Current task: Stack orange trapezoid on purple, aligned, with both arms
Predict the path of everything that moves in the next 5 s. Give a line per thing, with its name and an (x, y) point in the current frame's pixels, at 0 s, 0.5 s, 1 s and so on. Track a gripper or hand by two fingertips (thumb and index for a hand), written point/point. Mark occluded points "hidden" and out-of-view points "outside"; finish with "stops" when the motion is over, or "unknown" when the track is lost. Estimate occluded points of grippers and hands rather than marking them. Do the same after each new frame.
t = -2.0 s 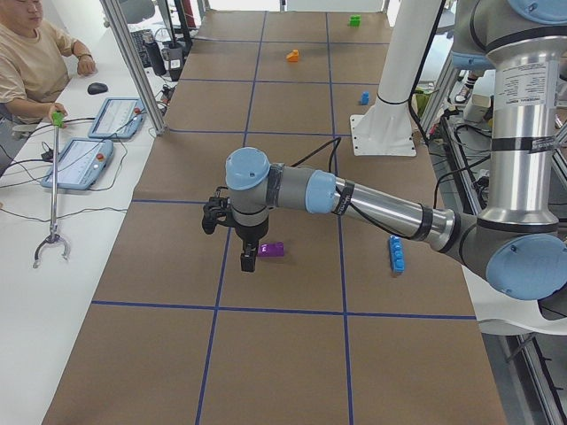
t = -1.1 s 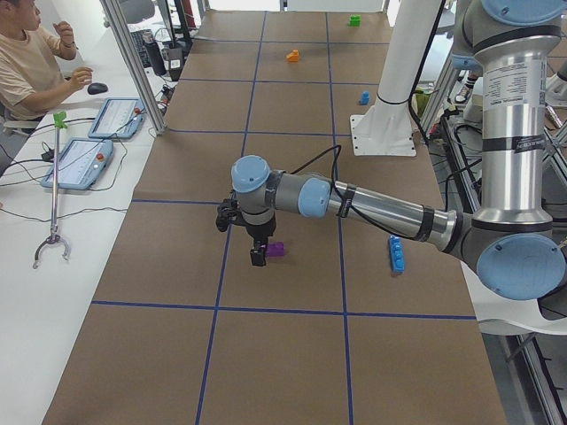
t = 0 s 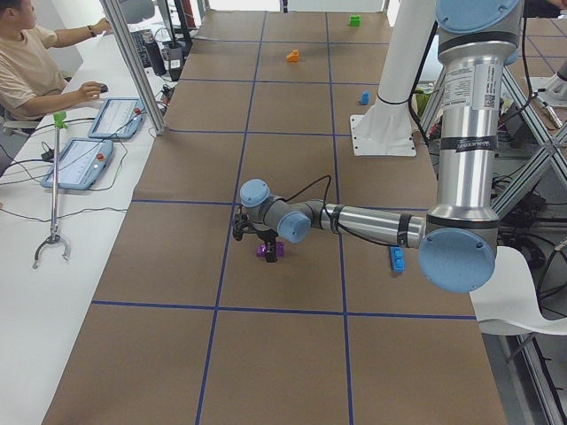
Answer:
purple trapezoid block: (270, 250) (270, 247) (269, 214) (270, 166) (276, 145) (282, 124) (282, 124) stops
clear plastic drink cup: hidden (85, 28) (76, 32) (63, 37) (63, 37) (64, 37) hidden hidden hidden hidden hidden
hand on the right: (109, 27)/(113, 22) (92, 33)/(98, 27) (75, 39)/(82, 32) (62, 45)/(69, 36) (62, 45)/(70, 36) (62, 44)/(70, 35) (79, 38)/(86, 30) (98, 31)/(103, 25) (106, 30)/(110, 25) (100, 39)/(106, 33) (102, 47)/(109, 42)
robot's left gripper: (274, 259)/(276, 237) (275, 257)/(276, 241) (271, 231)/(272, 223) (279, 165)/(279, 158) (288, 131)/(288, 126) (288, 125)/(288, 121) (285, 129)/(286, 125) (285, 130)/(285, 126) (285, 131)/(285, 126) (281, 123)/(281, 111) (278, 110)/(279, 96)
robot's right gripper: (287, 13)/(286, 7) (287, 14)/(286, 8) (287, 14)/(286, 8) (287, 15)/(286, 9) (287, 16)/(285, 10) (288, 17)/(286, 11) (288, 18)/(286, 12) (288, 20)/(286, 14) (288, 24)/(285, 18) (290, 31)/(287, 25) (291, 42)/(290, 35)

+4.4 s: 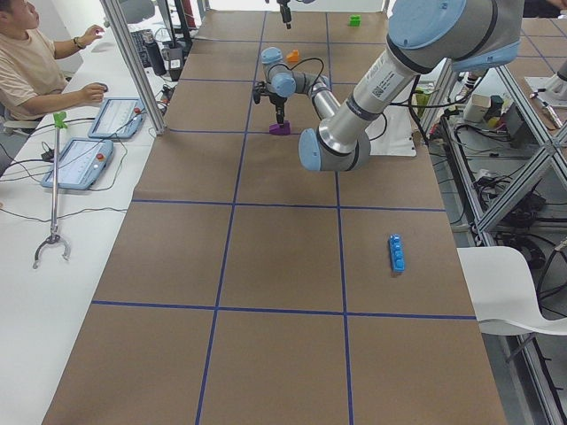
hand on the right: (99, 37)/(105, 31) (102, 45)/(108, 40) (104, 53)/(112, 49) (106, 59)/(115, 56) stops
robot's left gripper: (283, 128)/(283, 119) (278, 111)/(279, 97) (278, 110)/(279, 96) (278, 110)/(279, 96) (277, 110)/(277, 96) (278, 127)/(279, 111) (282, 162)/(287, 145) (283, 170)/(288, 153) stops
robot's right gripper: (290, 29)/(286, 23) (290, 39)/(289, 32) (292, 50)/(291, 42) (295, 57)/(294, 49) (295, 59)/(295, 55) (289, 58)/(289, 55) (275, 75)/(276, 71) (278, 101)/(279, 97) (286, 116)/(286, 112) (284, 120)/(285, 115) (283, 120)/(283, 115)

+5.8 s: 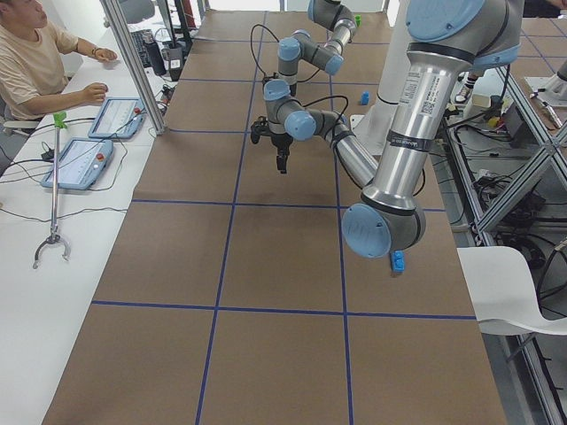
robot's left gripper: (284, 173)/(287, 156) (284, 173)/(287, 155) (284, 172)/(287, 155) (284, 172)/(287, 155) (284, 172)/(287, 155) (284, 172)/(287, 155) (284, 172)/(287, 155) (284, 172)/(287, 155) (283, 172)/(286, 155) (274, 179)/(279, 161) (258, 211)/(267, 191)
robot's right gripper: (285, 121)/(285, 116) (285, 122)/(285, 117) (285, 122)/(285, 117) (284, 122)/(284, 117) (283, 123)/(284, 118) (284, 124)/(284, 119) (284, 124)/(284, 119) (284, 125)/(284, 117) (280, 121)/(281, 109) (273, 91)/(275, 82) (271, 52)/(272, 44)

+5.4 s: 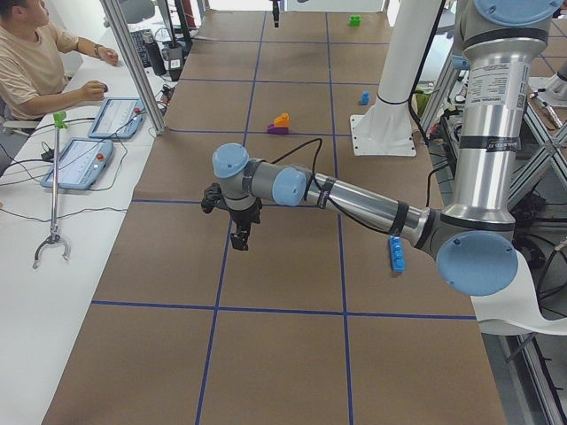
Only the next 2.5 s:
robot's left gripper: (246, 248)/(257, 223) (241, 280)/(252, 252) (241, 285)/(251, 256) (245, 287)/(254, 258) (247, 282)/(256, 253) (252, 274)/(262, 246)
robot's right gripper: (277, 28)/(277, 20) (289, 17)/(289, 10) (290, 17)/(290, 10) (288, 16)/(289, 9) (288, 12)/(289, 6) (287, 9)/(289, 2)

